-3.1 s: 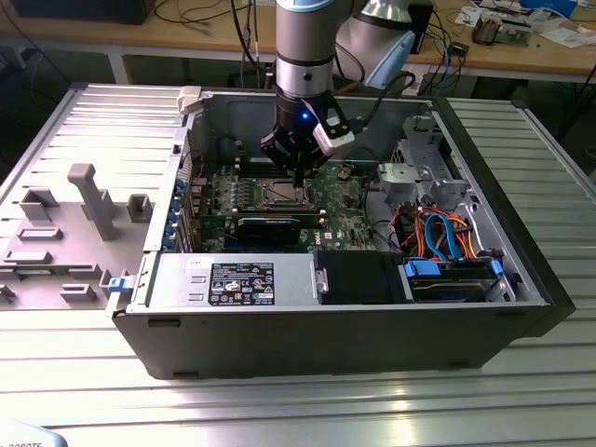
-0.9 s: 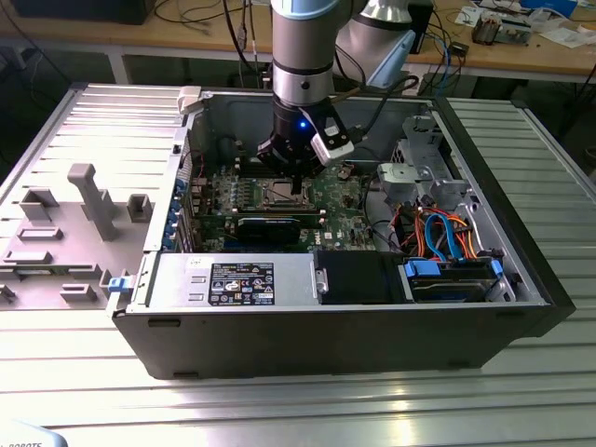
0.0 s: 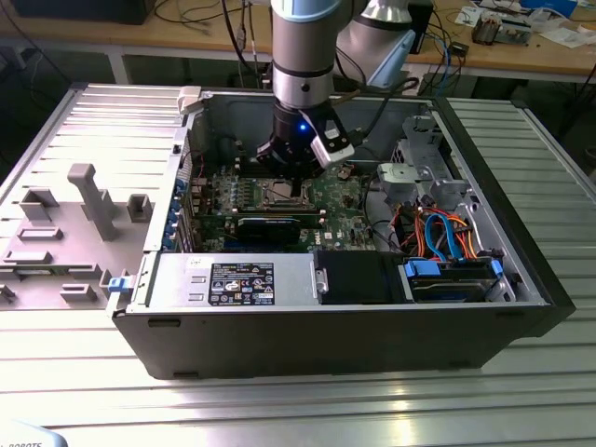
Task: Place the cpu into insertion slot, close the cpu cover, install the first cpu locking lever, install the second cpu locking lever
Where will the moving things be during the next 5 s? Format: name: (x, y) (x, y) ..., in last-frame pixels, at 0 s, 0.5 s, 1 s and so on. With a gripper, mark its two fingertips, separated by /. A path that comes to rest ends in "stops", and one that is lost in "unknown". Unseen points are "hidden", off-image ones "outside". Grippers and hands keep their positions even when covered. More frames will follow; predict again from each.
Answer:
metal CPU locking lever: (303, 199) (302, 200) (302, 200) (301, 201) (298, 202) (294, 203) (293, 204) stops
gripper: (296, 193)/(296, 193) (295, 196)/(295, 196) (295, 195)/(295, 195) (294, 198)/(293, 198) (288, 198)/(287, 198) (281, 199)/(280, 199) (278, 200)/(278, 200) (278, 202)/(278, 202) (276, 202)/(276, 202) stops

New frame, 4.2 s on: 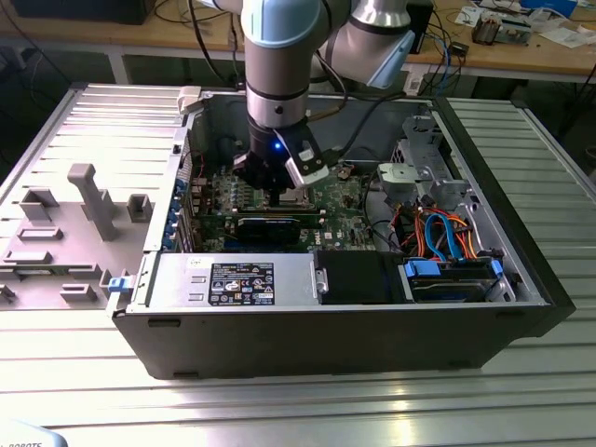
gripper: (275, 202)/(275, 202) (274, 201)/(273, 201) (272, 202)/(272, 202) (271, 202)/(271, 202) (271, 203)/(270, 203) (268, 203)/(268, 203) (267, 204)/(267, 204) (264, 204)/(264, 204) (264, 205)/(263, 205) stops

